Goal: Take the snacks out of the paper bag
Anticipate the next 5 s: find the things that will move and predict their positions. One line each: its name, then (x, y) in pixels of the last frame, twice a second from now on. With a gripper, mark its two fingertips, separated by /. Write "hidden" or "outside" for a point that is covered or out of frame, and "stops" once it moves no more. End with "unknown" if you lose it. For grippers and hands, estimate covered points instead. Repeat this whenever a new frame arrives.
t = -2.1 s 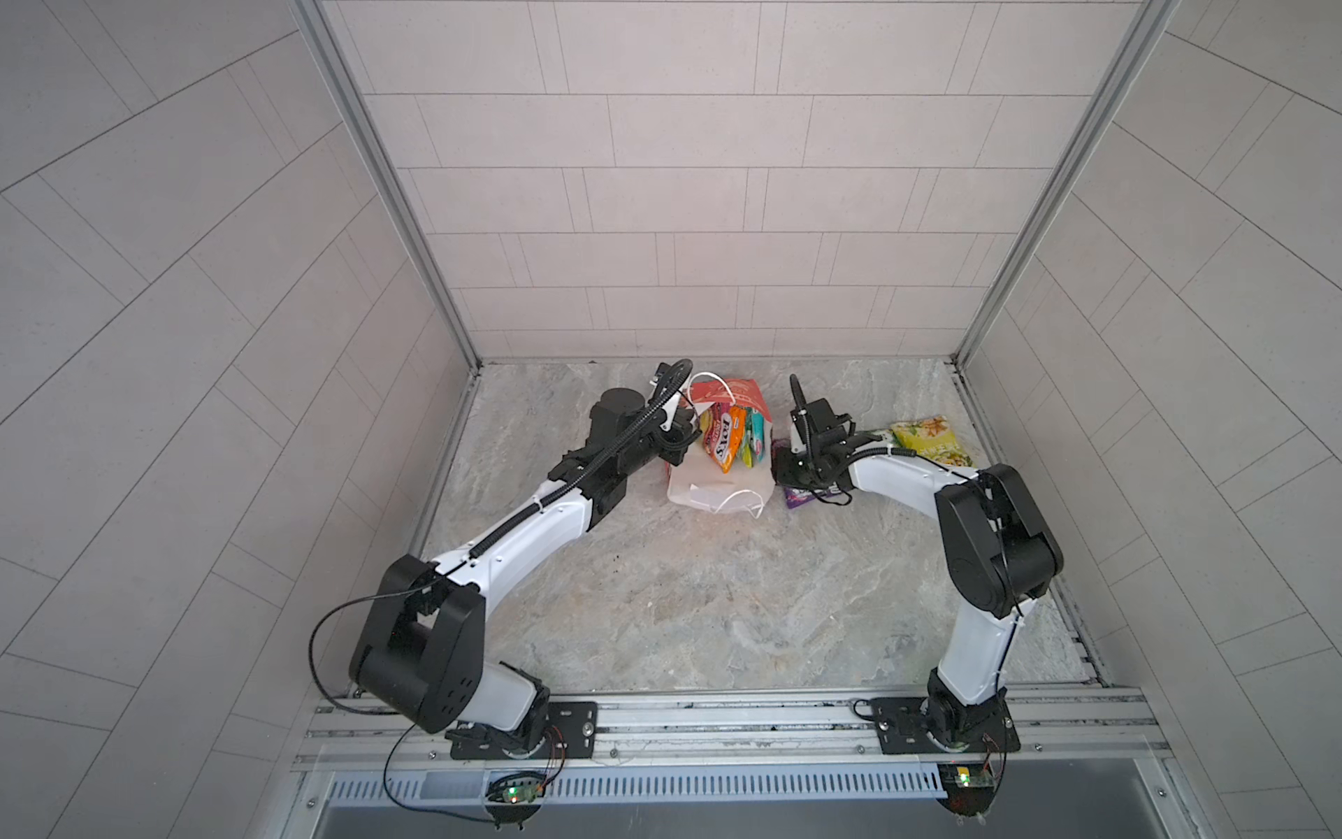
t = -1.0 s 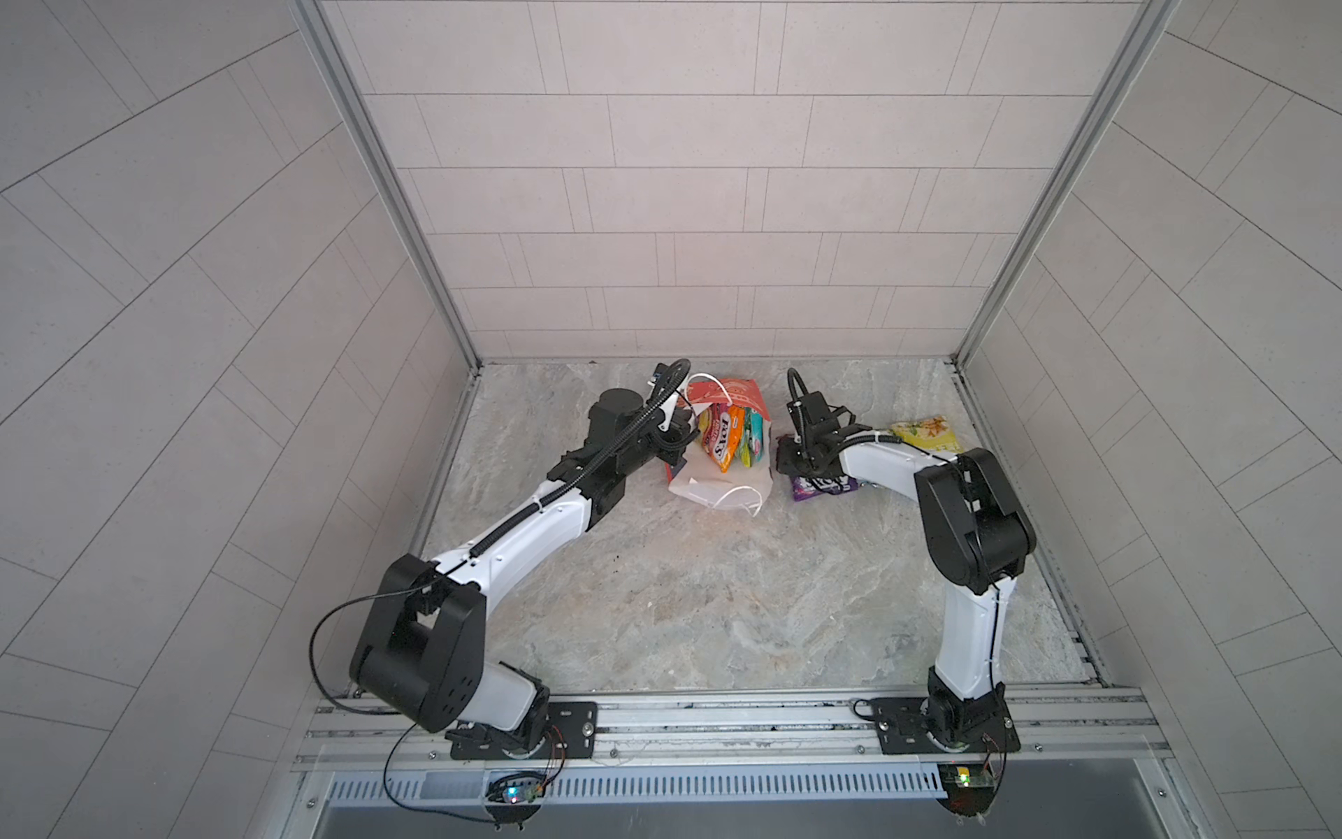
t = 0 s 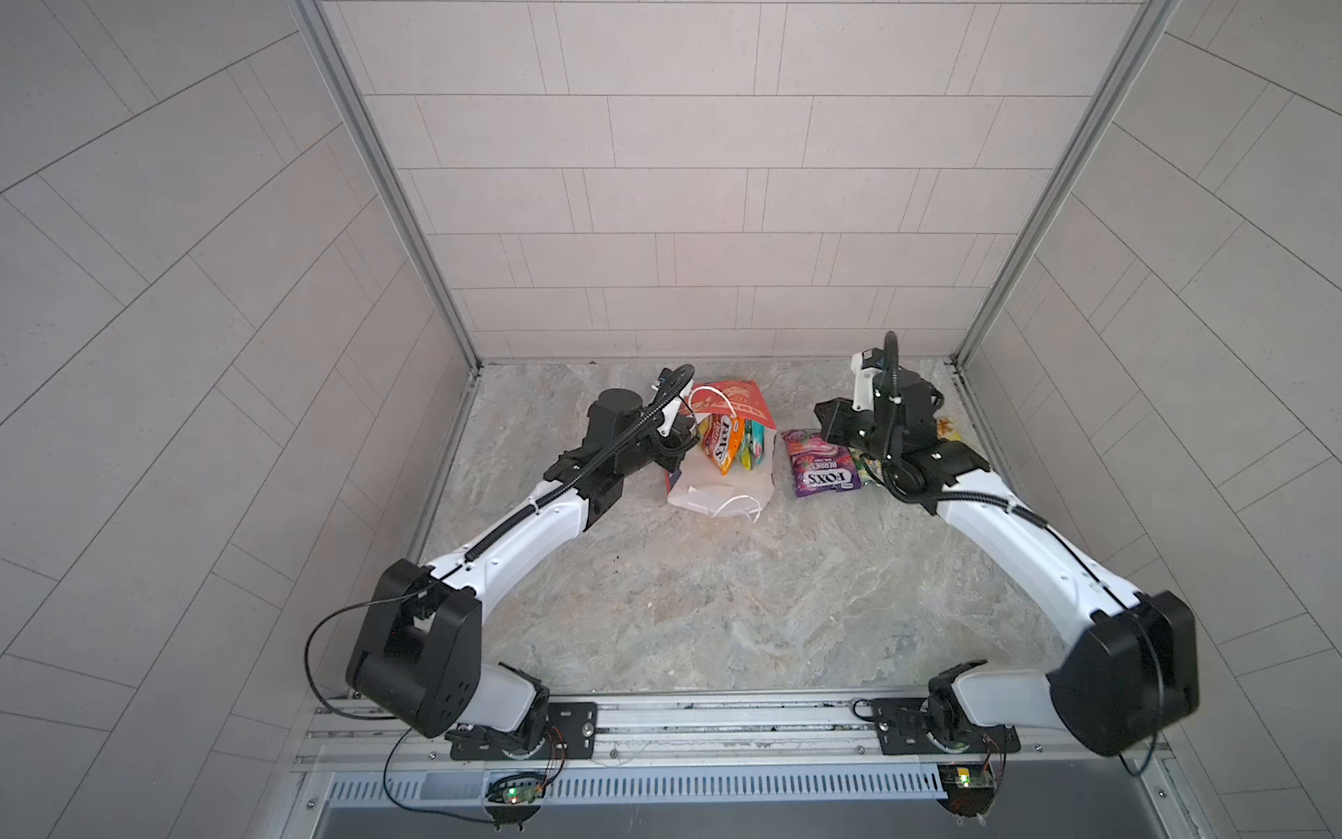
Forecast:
right gripper: (816, 409)/(822, 430) (751, 461)/(765, 473) (711, 466)/(730, 467) (723, 467)/(738, 462) (729, 455)/(744, 451) (729, 440)/(741, 438) (726, 436)/(736, 435) (730, 437)/(736, 437) (739, 441)/(745, 441) (743, 442)/(749, 443) (752, 439)/(756, 443)

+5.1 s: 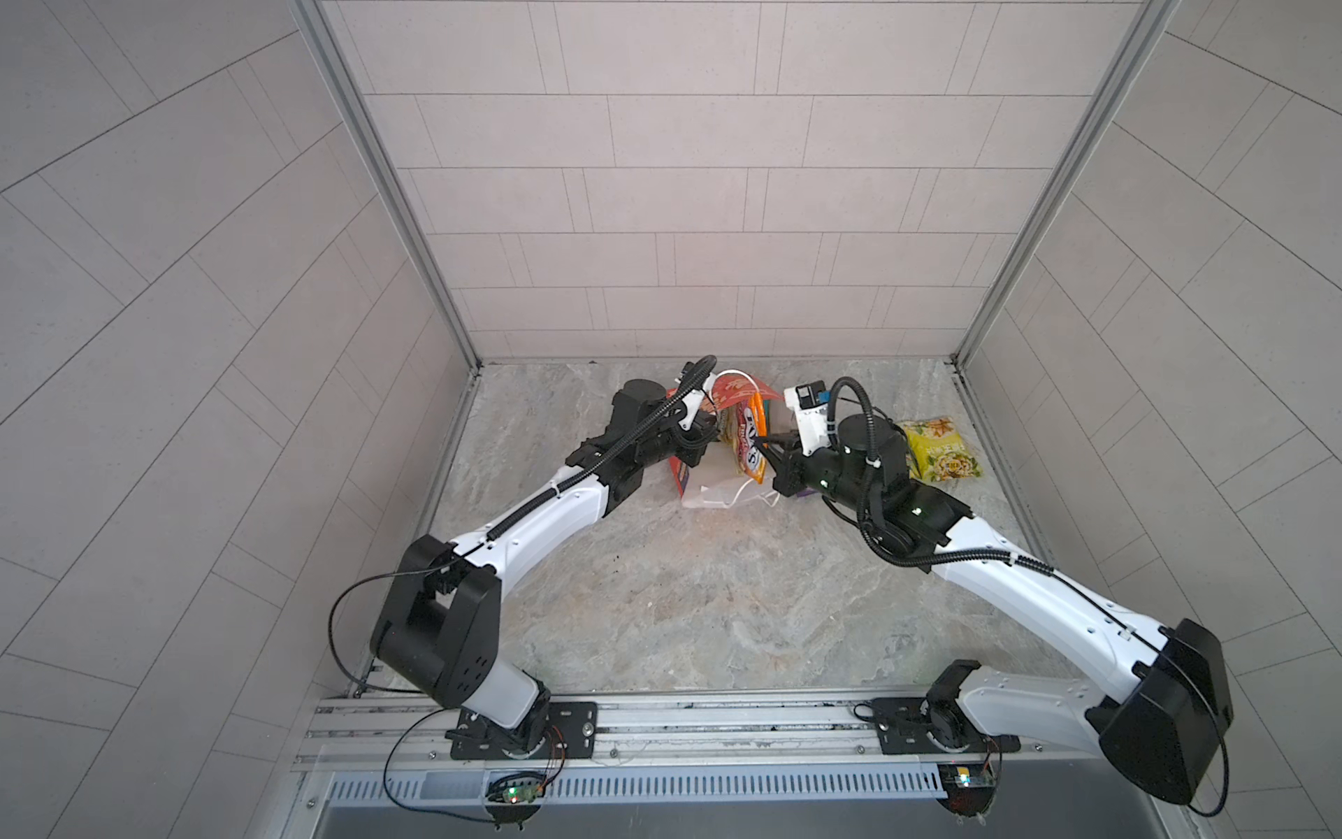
orange Fox's candy packet: (751, 434) (826, 418) (912, 408) (952, 462) (961, 479) (954, 496) (958, 503) (960, 511) (960, 516) stops
right gripper: (753, 438)/(757, 443) (826, 419)/(830, 423) (906, 409)/(910, 414) (935, 466)/(939, 470) (944, 473)/(948, 477) (947, 492)/(952, 496) (955, 501)/(959, 505) (960, 510)/(964, 515) (956, 512)/(963, 522) (955, 485)/(966, 502) (896, 449)/(906, 469)

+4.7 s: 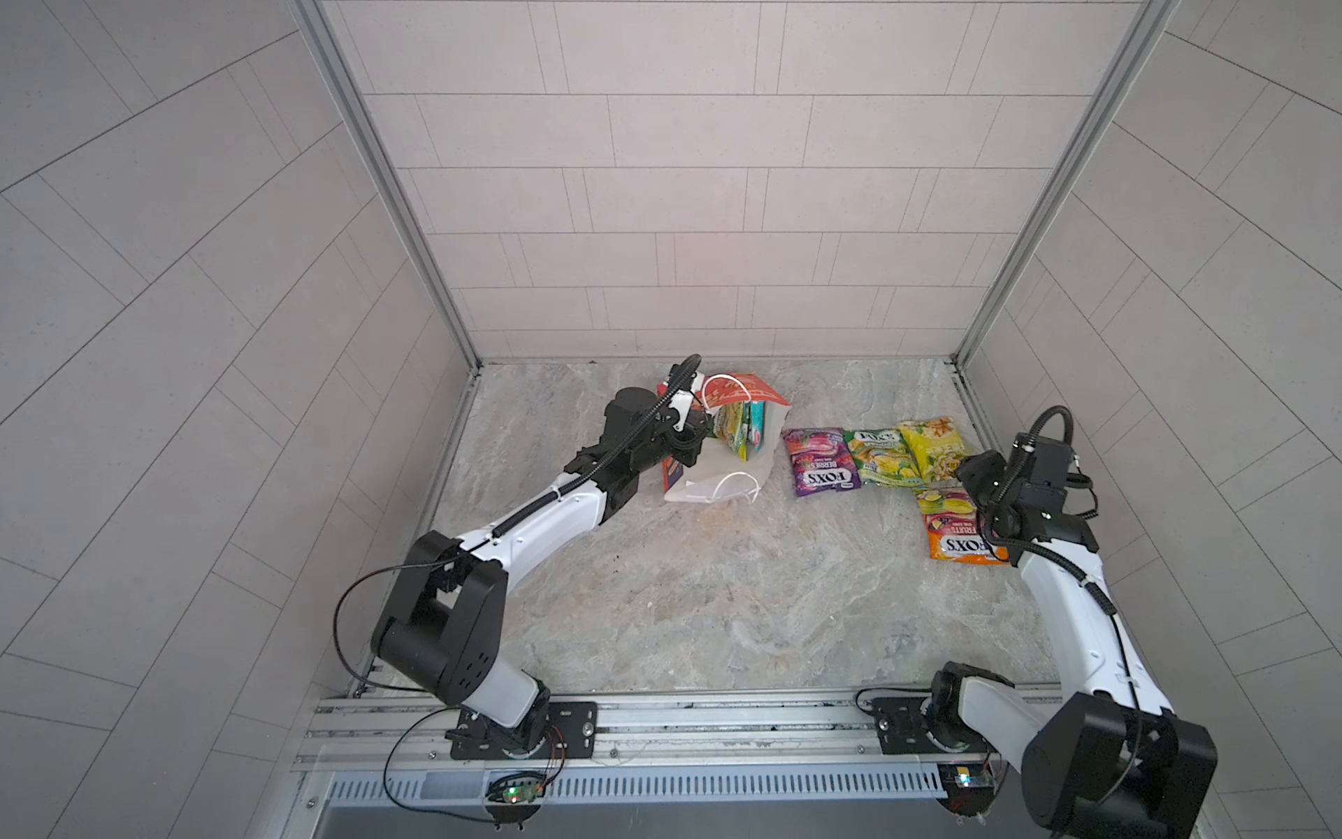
right gripper: (954, 468)/(967, 485) (845, 432)/(853, 455) (758, 451)/(771, 460) (730, 465)/(745, 465) (719, 469)/(736, 464) (723, 460)/(738, 454) (730, 448)/(743, 443) (735, 440)/(747, 436) stops

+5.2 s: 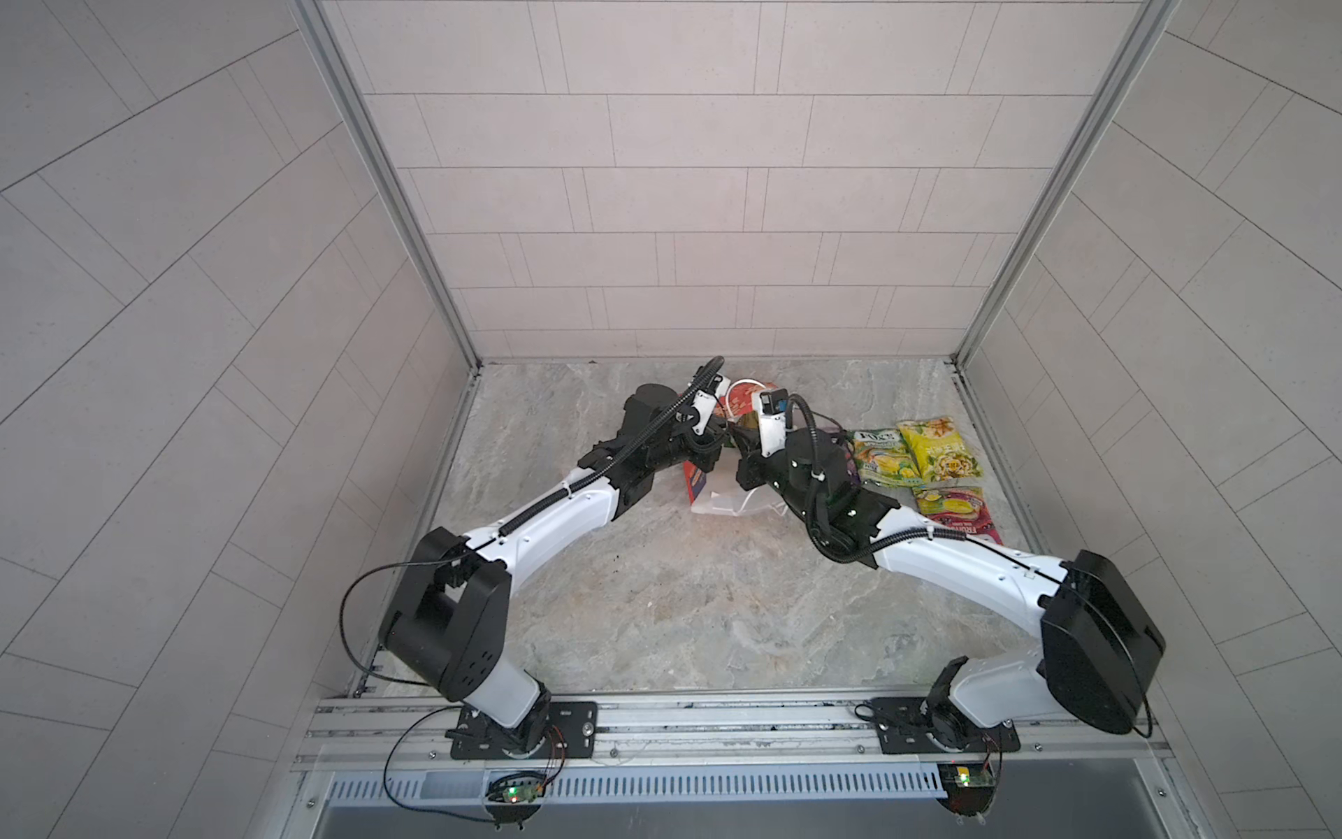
right gripper: (730, 426)/(740, 430) (734, 436)/(747, 438) (742, 470)/(757, 472) (741, 503)/(756, 498) (745, 492)/(758, 486) (751, 466)/(759, 461) (755, 440)/(763, 443) (719, 468)/(734, 466) (725, 468)/(739, 462) (730, 456)/(743, 451) (734, 446)/(746, 442)

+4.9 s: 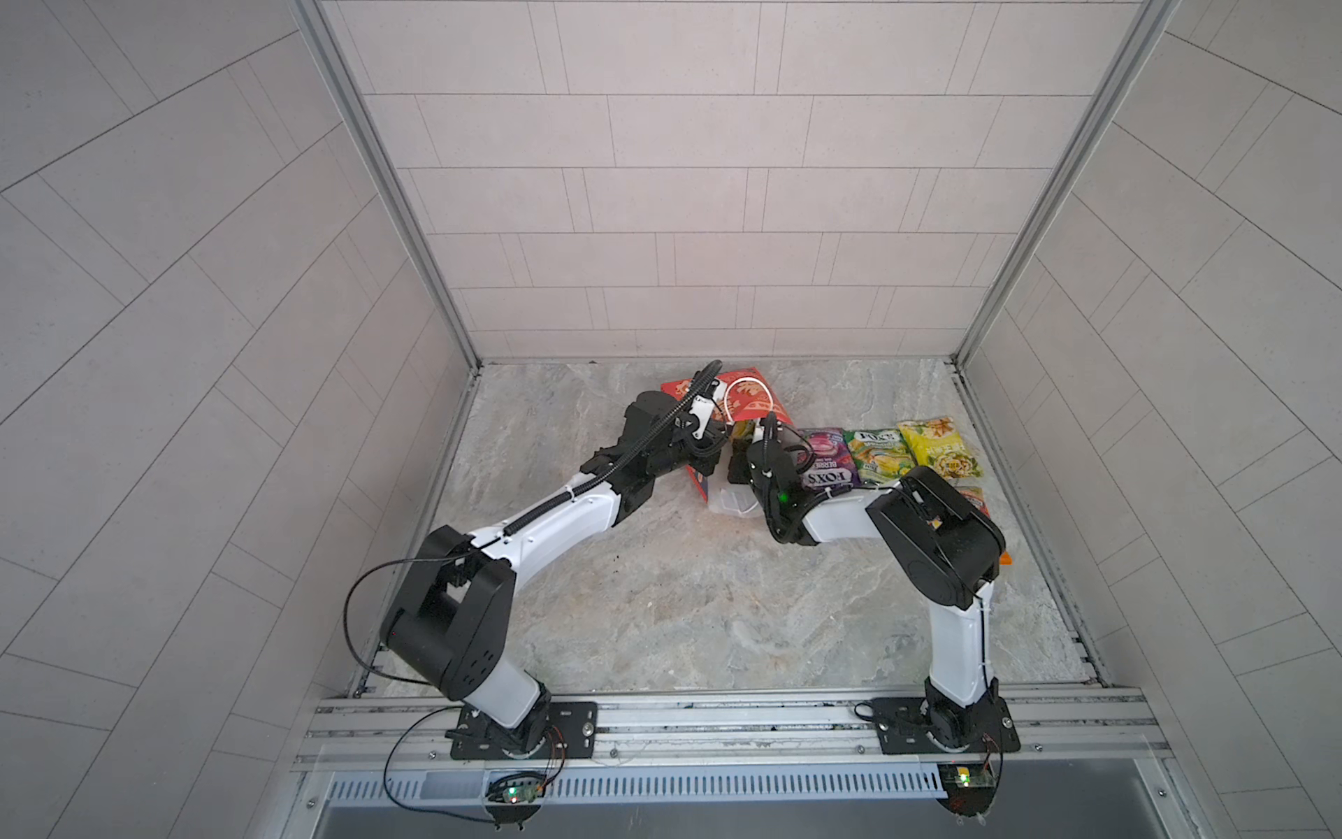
right gripper: (734, 447)/(747, 443) (734, 445)/(745, 442) (734, 444)/(743, 441) (734, 439)/(742, 437) (732, 441)/(744, 437) (732, 441)/(742, 438) (732, 438)/(741, 438) (733, 444)/(742, 446) (726, 456)/(738, 452) (733, 481)/(746, 473) (721, 482)/(737, 475)

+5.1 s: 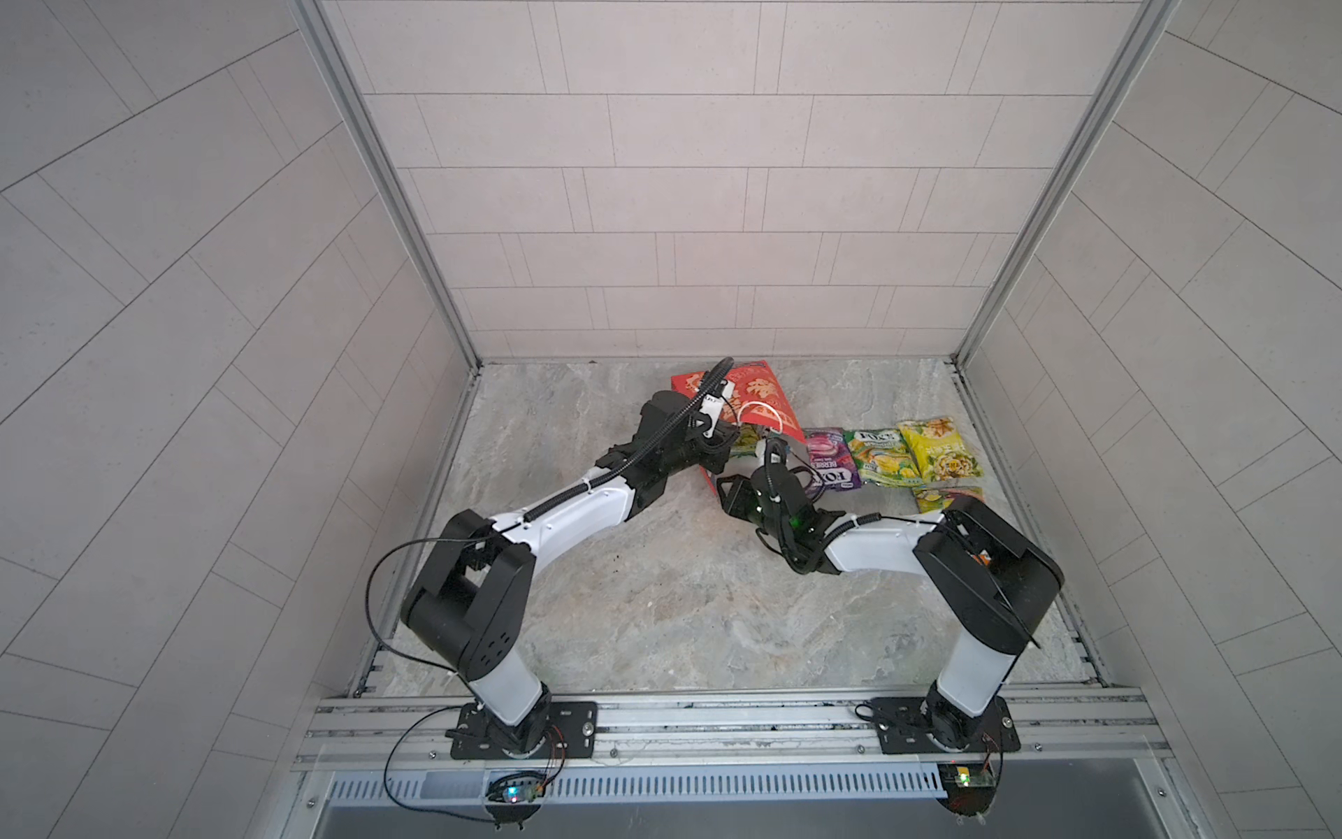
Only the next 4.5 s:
green and yellow snack packet: (749, 440) (751, 440) (750, 441) (749, 443) (749, 443) (746, 447) (742, 455) (740, 462) (760, 467) (808, 472)
right gripper: (717, 480)/(734, 474) (728, 463)/(744, 456) (728, 452)/(744, 444) (731, 447)/(744, 441) (736, 447)/(742, 443) (744, 446)/(749, 443) (749, 446)/(753, 444) (754, 449)/(758, 447) (778, 452)/(782, 449) (831, 453)/(835, 451)

